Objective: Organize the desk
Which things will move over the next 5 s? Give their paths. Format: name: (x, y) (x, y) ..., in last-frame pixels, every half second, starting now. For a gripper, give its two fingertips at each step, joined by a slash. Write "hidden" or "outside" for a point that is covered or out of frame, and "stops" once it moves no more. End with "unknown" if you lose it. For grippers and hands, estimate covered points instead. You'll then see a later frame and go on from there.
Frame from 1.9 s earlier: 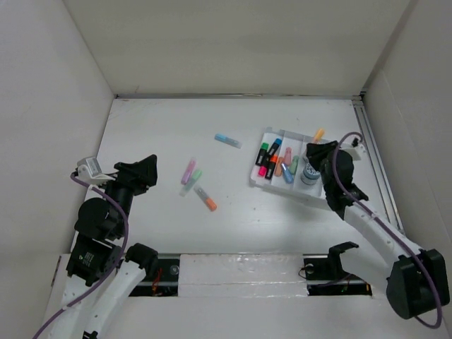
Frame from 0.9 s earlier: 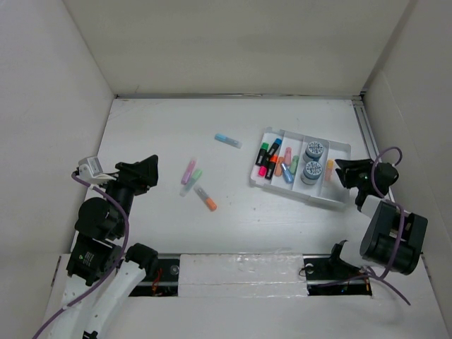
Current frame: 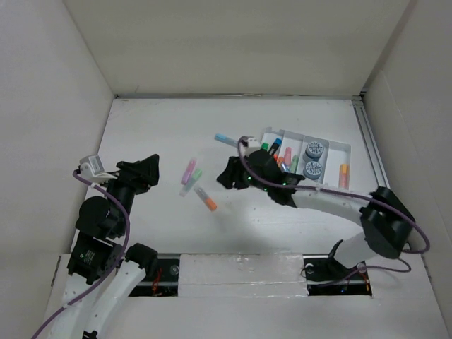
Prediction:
orange-capped grey highlighter: (206, 198) hidden hidden (295, 141) (340, 157) (339, 168) (338, 174) (338, 174) hidden hidden (338, 174)
light blue highlighter: (227, 141) (227, 141) (227, 141) (227, 141) (227, 141) (227, 141) (227, 141) (227, 141) (228, 140) (228, 140) (240, 139)
robot's right gripper: (219, 176)/(230, 175) (206, 204)/(218, 197) (215, 201)/(220, 198) (296, 140)/(300, 143) (337, 157)/(338, 162) (334, 159)/(335, 167) (304, 152)/(304, 153) (234, 141)/(242, 142) (232, 146)/(247, 143) (230, 146)/(244, 141) (231, 147)/(235, 145)

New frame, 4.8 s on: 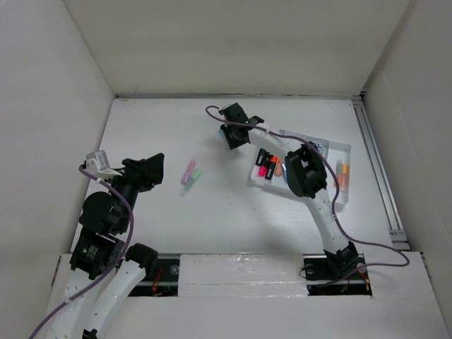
light blue highlighter: (228, 139) (264, 137) (299, 136) (330, 148) (329, 156) (329, 164) hidden (328, 168) stops
robot's right gripper: (231, 146)/(235, 144) (238, 156)/(243, 155) (291, 142)/(294, 145) (327, 156)/(327, 160) (334, 155)/(333, 159) (333, 159)/(332, 167) (312, 156)/(312, 156) (226, 158)/(227, 158) (185, 179)/(199, 178) (182, 185)/(198, 183) (202, 182)/(216, 180)

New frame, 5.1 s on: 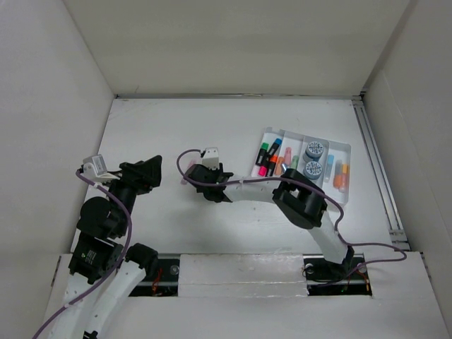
light green highlighter: hidden hidden (322, 146) (332, 165) (332, 175) stops
pink-purple highlighter: (189, 171) (189, 171) (189, 171) (189, 171) (189, 171) (189, 171) hidden hidden hidden hidden (270, 132)
robot's right gripper: (204, 181)/(216, 179) (219, 178)/(225, 178) (321, 152)/(323, 156) (333, 166)/(334, 171) (337, 159)/(337, 168) (272, 151)/(273, 152) (191, 169)/(206, 169) (181, 172)/(198, 170) (184, 175)/(193, 173) (194, 176)/(199, 175) (280, 136)/(283, 138)

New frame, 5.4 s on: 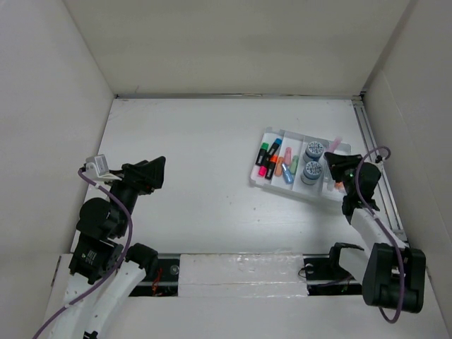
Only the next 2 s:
pink-purple highlighter: (332, 150) (337, 164) (336, 169) stops
robot's right gripper: (327, 152)/(328, 156) (335, 164)/(335, 168) (340, 158)/(339, 166) (282, 149)/(282, 149) (219, 197)/(229, 179)

